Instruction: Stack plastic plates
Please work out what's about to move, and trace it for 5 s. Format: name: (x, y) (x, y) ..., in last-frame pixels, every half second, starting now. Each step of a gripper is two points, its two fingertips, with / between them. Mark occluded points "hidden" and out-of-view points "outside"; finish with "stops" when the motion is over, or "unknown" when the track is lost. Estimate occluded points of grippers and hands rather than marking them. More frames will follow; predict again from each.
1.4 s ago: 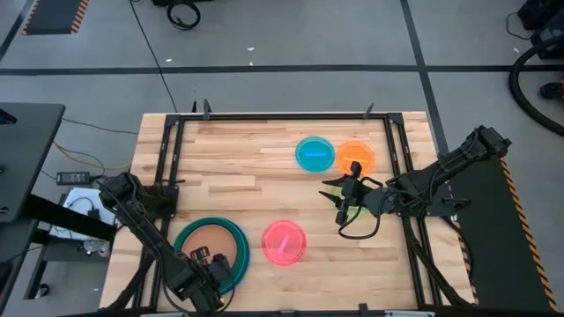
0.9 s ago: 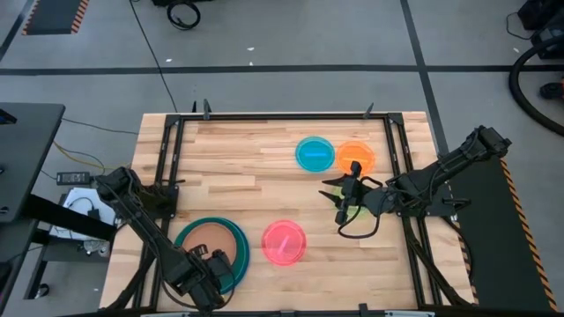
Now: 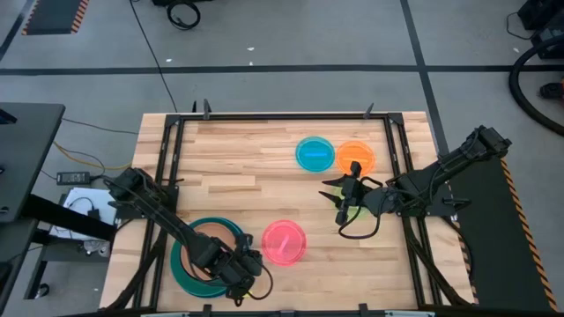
pink plastic plate: (284, 242) (284, 242) (284, 242) (282, 242) (278, 243) (252, 248) (224, 250) (205, 249) (207, 247) stops
robot's left gripper: (255, 264)/(254, 273) (267, 260)/(264, 268) (271, 252)/(267, 259) (268, 256)/(267, 258) (267, 260)/(267, 260) (252, 267)/(251, 268) (215, 277)/(215, 278) (206, 270)/(206, 271) (210, 268)/(210, 269) (217, 267)/(219, 276) (230, 262)/(232, 271)
robot's right gripper: (319, 192)/(322, 183) (319, 192)/(321, 183) (319, 192)/(321, 183) (319, 192)/(321, 183) (319, 192)/(321, 183) (319, 192)/(322, 183) (318, 189)/(321, 180) (312, 183)/(315, 174) stops

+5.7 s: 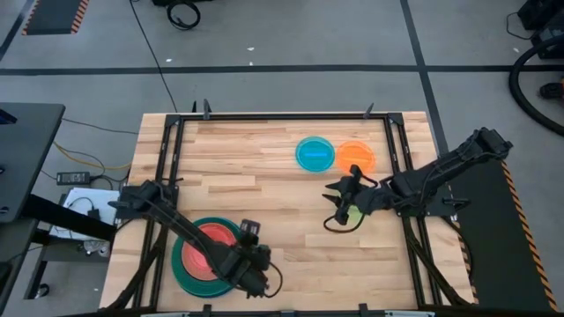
blue plastic plate: (315, 154) (315, 154) (315, 154) (315, 154) (315, 154) (315, 154) (315, 155) (313, 161) (305, 171) (299, 186) (296, 201)
robot's left gripper: (256, 238)/(254, 247) (277, 235)/(273, 243) (280, 233)/(277, 240) (287, 238)/(285, 244) (281, 229)/(279, 235) (275, 215)/(274, 221) (275, 213)/(274, 219) (274, 205)/(274, 212) (282, 205)/(279, 216) (284, 199)/(280, 209) (284, 200)/(280, 205)
robot's right gripper: (323, 195)/(326, 187) (331, 188)/(335, 181) (328, 167)/(331, 162) (329, 154)/(332, 150) (321, 142)/(325, 137) (321, 141)/(326, 136) (326, 147)/(328, 144) (324, 149)/(324, 149) (314, 154)/(314, 154) (305, 171)/(305, 170) (300, 185)/(300, 185)

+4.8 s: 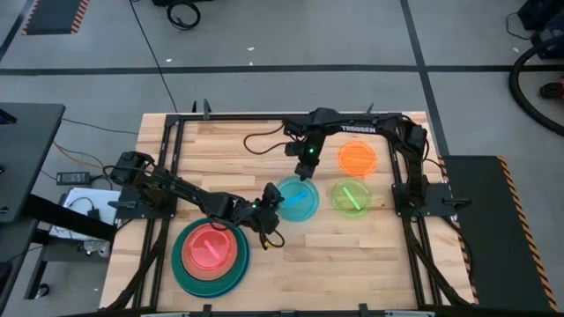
blue plastic plate: (296, 198) (295, 204) (291, 206) (287, 207) (282, 217) (275, 229) (263, 249) (264, 261) (246, 253) (228, 245) (210, 237)
robot's left gripper: (284, 198)/(279, 207) (283, 203)/(281, 205) (282, 204)/(281, 206) (280, 203)/(279, 204) (269, 218)/(268, 219) (262, 231)/(261, 231) (248, 252)/(249, 253) (251, 265)/(251, 266) (241, 244)/(241, 245) (208, 258)/(208, 260) (198, 246)/(198, 247)
robot's right gripper: (301, 182)/(301, 181) (299, 187)/(299, 186) (299, 186)/(300, 182) (311, 164)/(315, 158) (321, 146)/(325, 138) (327, 137)/(331, 129) (317, 137)/(321, 128) (305, 160)/(307, 150) (309, 155)/(312, 144) stops

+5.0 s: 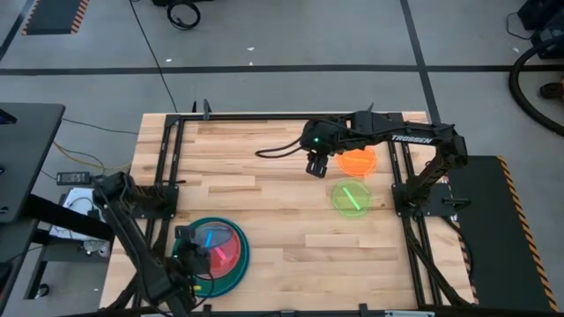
robot's left gripper: (198, 246)/(198, 247) (200, 248)/(200, 251) (202, 261)/(203, 274) (210, 259)/(211, 272) (227, 246)/(229, 258) (246, 241)/(245, 252) (260, 235)/(257, 246) (269, 235)/(266, 247) (269, 239)/(265, 250) stops
robot's right gripper: (308, 156)/(311, 145) (308, 156)/(311, 145) (312, 162)/(315, 151) (317, 165)/(319, 154) (326, 176)/(328, 165) (332, 172)/(334, 164) (342, 165)/(345, 158) (350, 183)/(354, 177) (363, 193)/(368, 188) (363, 189)/(369, 184) (356, 189)/(362, 185)

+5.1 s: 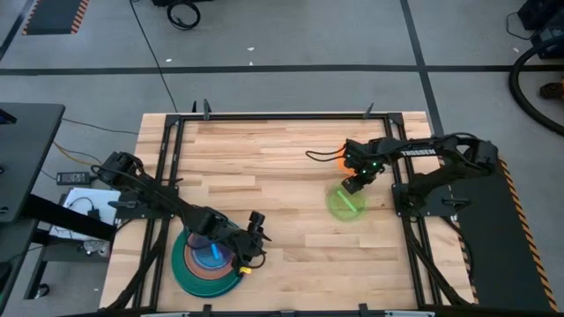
lime green plastic plate: (346, 201) (334, 215) (323, 226) (323, 226) (323, 226) (323, 226) (323, 226) (323, 226) (316, 222) (294, 230) (246, 234)
robot's left gripper: (271, 241)/(266, 252) (272, 237)/(268, 249) (285, 231)/(281, 242) (292, 225)/(288, 237) (299, 227)/(296, 238) (306, 231)/(301, 241) (307, 226)/(302, 235) (304, 229)/(301, 233) (300, 236)/(300, 236) (283, 247)/(283, 247) (233, 244)/(233, 245)
robot's right gripper: (353, 191)/(358, 187) (324, 200)/(327, 197) (320, 194)/(322, 189) (305, 181)/(308, 174) (316, 171)/(319, 164) (322, 168)/(325, 161) (321, 169)/(324, 162) stops

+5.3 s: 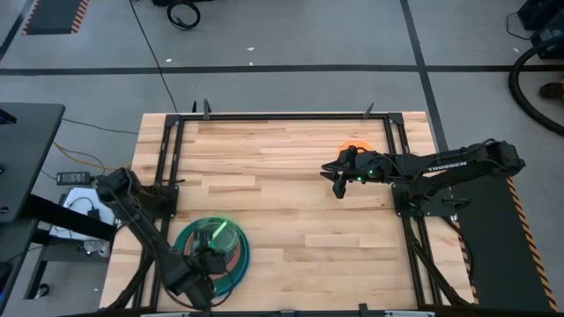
orange plastic plate: (357, 158) (357, 158) (357, 158) (357, 158) (357, 158) (357, 158) (350, 161) (321, 179) (284, 205) (261, 227) (234, 253)
robot's left gripper: (214, 255)/(214, 256) (214, 268)/(214, 270) (215, 268)/(215, 275) (224, 259)/(225, 266) (225, 258)/(225, 265) (225, 259)/(225, 267) (226, 260)/(226, 268) (222, 264)/(221, 271) (222, 258)/(222, 265) (228, 242)/(227, 244) (231, 232)/(231, 233)
robot's right gripper: (320, 173)/(323, 166) (320, 173)/(323, 166) (320, 173)/(323, 166) (334, 179)/(338, 173) (343, 173)/(346, 168) (348, 174)/(351, 170) (349, 174)/(349, 174) (322, 189)/(322, 189) (300, 221)/(300, 221) (278, 244)/(278, 244) (256, 262)/(256, 262)

